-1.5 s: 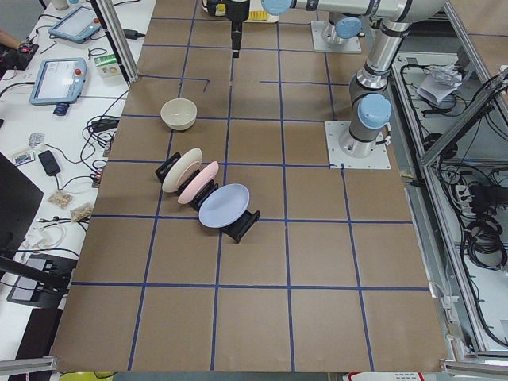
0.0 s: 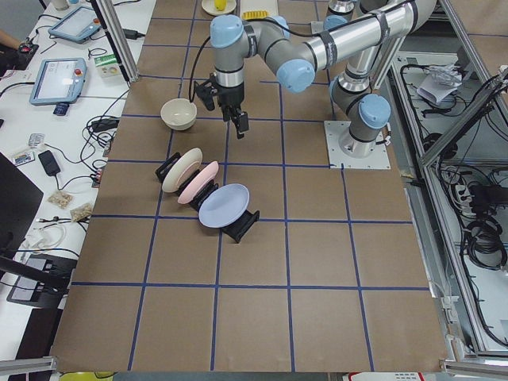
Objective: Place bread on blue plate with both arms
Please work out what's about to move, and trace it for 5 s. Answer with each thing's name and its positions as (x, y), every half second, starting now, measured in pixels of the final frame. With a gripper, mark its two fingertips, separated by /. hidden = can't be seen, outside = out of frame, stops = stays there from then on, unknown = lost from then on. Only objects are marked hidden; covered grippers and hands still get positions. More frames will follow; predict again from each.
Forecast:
blue plate: (224, 206) (224, 206) (224, 206) (232, 205) (240, 205) (246, 182) (251, 144) (245, 110) (233, 78) stops
yellow ridged bread: (255, 15) (255, 15) (255, 15) (255, 15) (255, 14) hidden hidden hidden (231, 17) hidden hidden
right gripper: (240, 138)/(245, 131) (243, 178)/(248, 171) (246, 214)/(251, 209) (250, 216)/(254, 211) (254, 218)/(257, 214) (252, 199)/(255, 196) (247, 166)/(249, 163) (239, 131)/(240, 128) (230, 95)/(230, 92) (222, 97)/(223, 93) (214, 99)/(215, 94)
left gripper: outside outside (254, 13)/(254, 8) (254, 14)/(254, 9) (253, 15)/(253, 11) outside outside outside (229, 18)/(230, 13) (229, 38)/(229, 33) (228, 58)/(229, 53)

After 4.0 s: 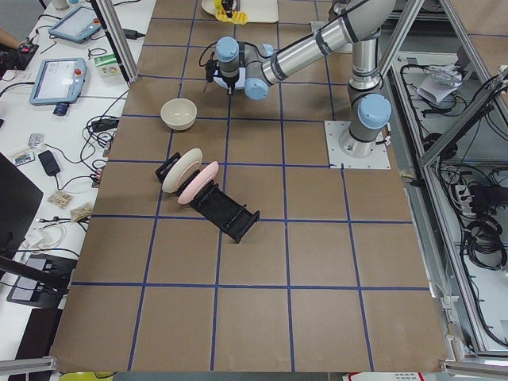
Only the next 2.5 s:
yellow ridged bread: (231, 17) hidden hidden hidden (230, 79) (230, 79)
right gripper: (230, 95)/(230, 92) (222, 97)/(223, 93) (214, 99)/(215, 94) (224, 84)/(225, 79) (240, 65)/(240, 61) (246, 63)/(246, 58)
left gripper: (229, 18)/(230, 13) (229, 38)/(229, 33) (228, 58)/(229, 53) (228, 69)/(229, 64) (228, 79)/(229, 73) (227, 49)/(228, 44)

